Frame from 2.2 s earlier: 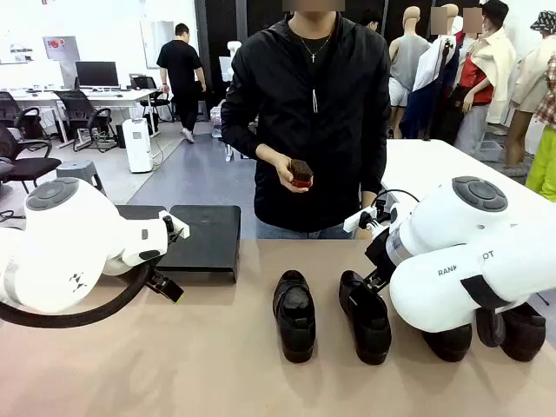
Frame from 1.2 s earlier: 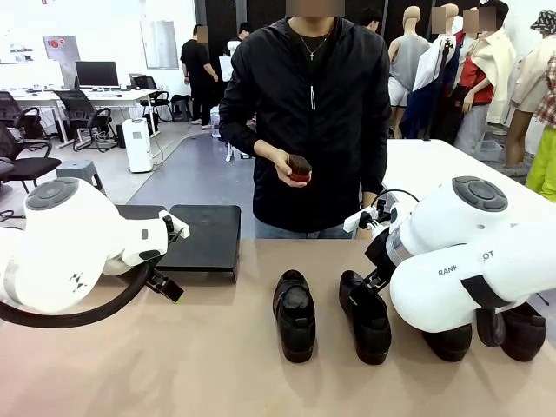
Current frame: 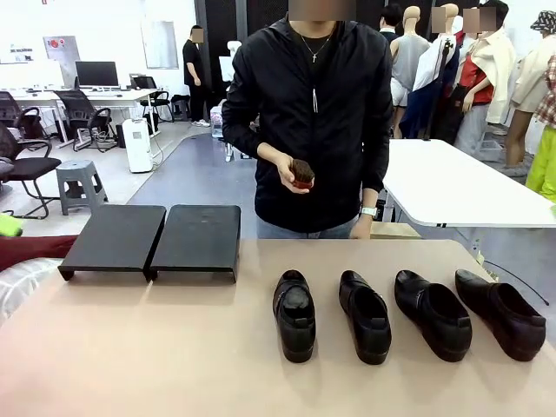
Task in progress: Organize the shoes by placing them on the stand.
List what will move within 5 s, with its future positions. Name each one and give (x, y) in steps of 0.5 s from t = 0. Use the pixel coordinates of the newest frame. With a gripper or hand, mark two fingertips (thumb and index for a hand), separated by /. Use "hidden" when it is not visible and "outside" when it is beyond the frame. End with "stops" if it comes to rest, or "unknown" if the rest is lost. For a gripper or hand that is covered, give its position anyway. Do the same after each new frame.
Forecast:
black leather shoe: (434, 315) (434, 315) (421, 292) (404, 263) (380, 237) (348, 215) (315, 193) (312, 189) (323, 194) (360, 200) (426, 283)
red-brown shoe brush: (301, 175) (308, 177) (300, 179) (289, 179) (284, 177) (290, 170) (295, 163) (292, 163) (277, 167) (283, 170) (297, 174)
hand on the left: (293, 180)/(308, 191) (300, 182)/(315, 195) (290, 184)/(306, 196) (279, 184)/(293, 197) (276, 180)/(290, 190) (285, 169)/(301, 172) (294, 159)/(311, 155) (290, 159)/(308, 156) (273, 168)/(291, 174) (278, 172)/(295, 180) (288, 176)/(304, 187)
hand on the right: (350, 237)/(354, 249) (344, 222)/(341, 233) (372, 222)/(373, 231) (397, 232)/(405, 237) (398, 228)/(409, 235) (363, 205)/(372, 222) (328, 182)/(334, 209) (325, 178)/(330, 207) (337, 182)/(343, 211) (375, 185)/(382, 217) (451, 278)/(462, 296)
robot's left gripper: (6, 229)/outside outside stops
robot's right gripper: outside outside outside outside outside outside (429, 247)/(387, 242) (468, 236)/(428, 224) outside outside/(515, 217) outside

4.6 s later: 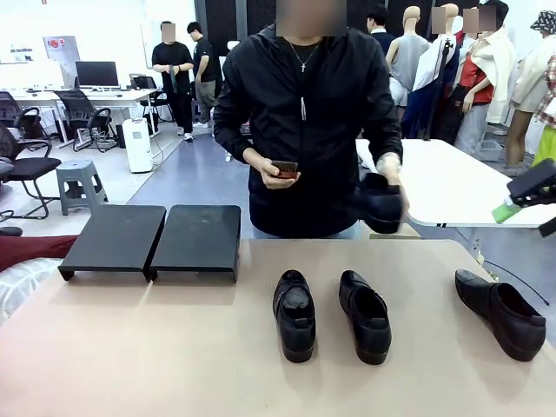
black leather shoe: (376, 203) (438, 302) (439, 316) (440, 321) stops
red-brown shoe brush: (284, 170) (300, 175) (300, 175) (297, 175) (291, 173) (282, 171) (275, 170) (275, 172) (283, 175) (297, 177) (309, 177)
hand on the left: (278, 172)/(295, 181) (291, 177)/(307, 189) (292, 178)/(307, 189) (289, 176)/(306, 187) (286, 175)/(302, 183) (278, 173)/(294, 181) (271, 172)/(288, 181) (270, 174)/(287, 182) (279, 177)/(295, 186) (293, 179)/(308, 188) (305, 179)/(319, 189)
hand on the right: (393, 187)/(400, 221) (466, 301)/(478, 315) (461, 302)/(482, 326) (417, 241)/(423, 262) (343, 223)/(335, 227) (339, 234)/(340, 242) outside outside outside outside outside
robot's right gripper: (544, 233)/(499, 216) outside outside outside outside (526, 245)/(471, 232) (365, 312)/(312, 311) (355, 315)/(303, 313) (350, 301)/(305, 297) (335, 315)/(294, 311) (330, 322)/(294, 317)

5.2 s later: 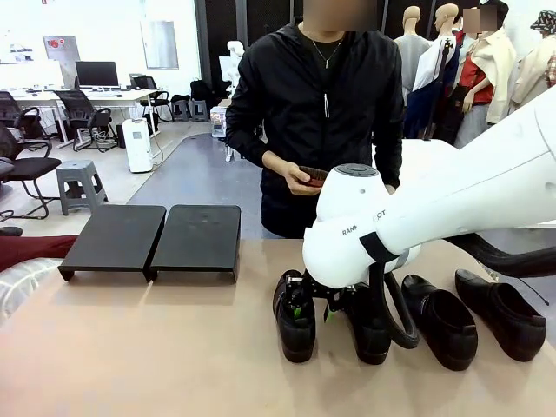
black leather shoe: (295, 315) (294, 315) (290, 314) (268, 314) (212, 344) (179, 362) stops
black leather shoe: (503, 314) (503, 314) (503, 314) (503, 314) (503, 314) (497, 303) (481, 278) (465, 253) (418, 223) hidden hidden
red-brown shoe brush: (314, 177) (316, 177) (317, 177) hidden hidden (311, 179) (307, 178) (302, 177) hidden hidden hidden
hand on the left: (309, 179)/(322, 189) (311, 179)/(324, 190) (313, 179)/(326, 190) (313, 178)/(325, 190) (309, 179)/(322, 192) (305, 180)/(318, 192) (300, 179)/(314, 191) (295, 178)/(310, 190) (281, 173)/(297, 184) (271, 173)/(287, 182) (277, 163)/(291, 174)
hand on the right: outside outside outside outside outside (523, 289)/(547, 310) (506, 264)/(532, 288) (489, 238)/(517, 266) (443, 208)/(458, 240) outside outside
robot's right gripper: (325, 320)/(296, 316) (312, 319)/(304, 318) (309, 314)/(308, 314) (273, 315)/(271, 314) (197, 357)/(195, 357) (200, 357)/(184, 355) (229, 326)/(191, 317) (358, 278)/(314, 261) (283, 333)/(234, 329) (262, 321)/(215, 321) (431, 285)/(393, 261)

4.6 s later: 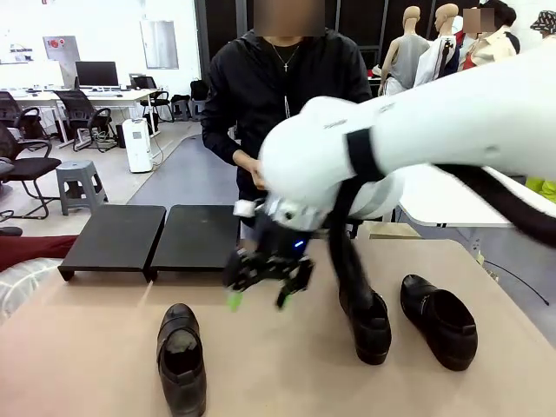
red-brown shoe brush: hidden hidden hidden (312, 150) (333, 154) (330, 152) (324, 151) (321, 152) (322, 149) stops
hand on the left: (269, 174)/(285, 182) (279, 161)/(293, 171) (288, 148)/(301, 160) (310, 143)/(324, 151) (332, 148)/(349, 147) (328, 145)/(346, 144) (321, 144)/(338, 142) (317, 145)/(335, 144) (318, 142)/(335, 142) stops
robot's left gripper: outside outside outside outside outside (6, 225)/outside (214, 303)/(159, 315) (229, 313)/(173, 323) (233, 328)/(181, 333) (235, 348)/(187, 355) (229, 351)/(183, 362)
robot's right gripper: (283, 306)/(238, 304) (469, 285)/(432, 254) outside/(547, 230) outside/(540, 230) stops

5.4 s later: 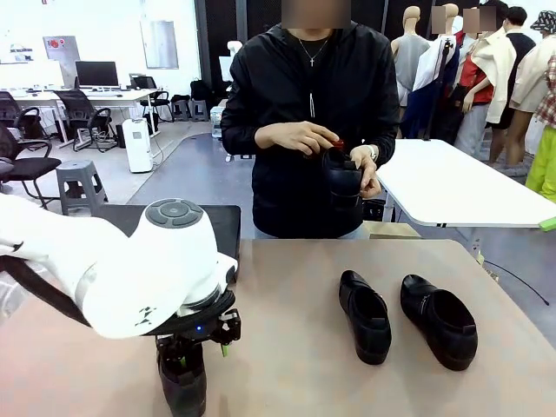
black leather shoe: (182, 361) (182, 361) (181, 357) (164, 343) (116, 347) (83, 315) (46, 239) (58, 232) (71, 226) (95, 220) (95, 215)
black leather shoe: (341, 178) (342, 176) (344, 176) (345, 175) (347, 172) (341, 169) (335, 168) (333, 167) (330, 164) (328, 161) (327, 160)
red-brown shoe brush: (325, 147) (327, 147) (327, 146) (325, 145) (323, 143) (319, 141) (314, 141) (312, 140) (308, 139) stops
hand on the left: (321, 140)/(339, 139) (322, 141)/(341, 140) (322, 139)/(339, 138) (320, 138)/(338, 138) (318, 136)/(335, 133) (314, 136)/(332, 134) (311, 135)/(328, 132) (308, 134)/(326, 131) (304, 134)/(321, 132) (301, 130)/(318, 128) (301, 130)/(319, 128)
hand on the right: (357, 166)/(361, 188) (357, 164)/(361, 186) (358, 164)/(364, 186) (360, 162)/(365, 184) (362, 159)/(368, 180) (358, 156)/(364, 177) (352, 155)/(357, 175) (348, 154)/(354, 175) (346, 151)/(352, 171) (344, 146)/(349, 167) (341, 146)/(347, 167)
robot's left gripper: (226, 352)/(188, 362) (211, 353)/(198, 357) (204, 349)/(202, 349) (175, 329)/(173, 329) (137, 337)/(135, 336) (105, 304)/(103, 304) (60, 234)/(58, 234) (70, 230)/(68, 230) (83, 223)/(81, 223) (105, 219)/(103, 219) (103, 213)/(101, 212)

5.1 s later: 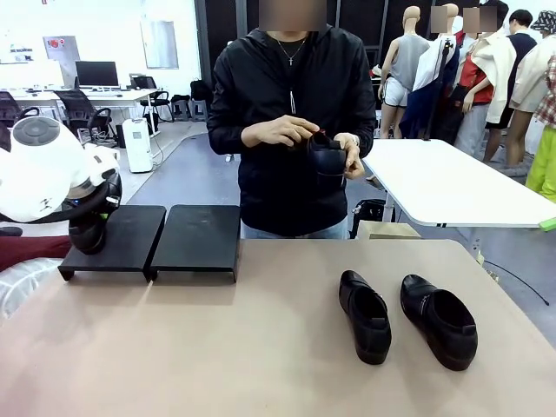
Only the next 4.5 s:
black leather shoe: (95, 215) (100, 225) stops
black leather shoe: (327, 160) (328, 160) (328, 161) (326, 162) (324, 163) (323, 163) (328, 162) (332, 165) (363, 181) (406, 215)
red-brown shoe brush: (306, 136) (305, 136) (307, 138) (302, 137) (291, 137) (277, 136) (280, 137) (287, 134) (303, 133) (313, 136)
hand on the left: (301, 130)/(319, 129) (301, 129)/(319, 129) (302, 132)/(320, 129) (296, 131)/(314, 130) (284, 132)/(302, 135) (270, 135)/(288, 145) (274, 136)/(291, 146) (282, 130)/(298, 139) (299, 129)/(315, 138) (309, 133)/(325, 144)
hand on the right: (341, 146)/(347, 167) (343, 146)/(348, 167) (341, 149)/(347, 169) (341, 149)/(347, 170) (340, 150)/(346, 171) (340, 149)/(346, 171) (344, 149)/(349, 169) (348, 152)/(354, 173) (381, 168)/(389, 193) (428, 206)/(440, 234)
robot's left gripper: (105, 214)/(103, 213) (113, 216)/(104, 215) (123, 211)/(98, 207) (102, 224)/(66, 217) (61, 215)/(38, 213) (44, 211)/(24, 215) stops
robot's right gripper: outside/(544, 229) outside/(544, 229) outside/(544, 229) outside/(544, 229) outside/(544, 230) outside/(544, 229) outside/(544, 229) outside/(544, 229) (526, 275)/(495, 235) (484, 271)/(444, 246)

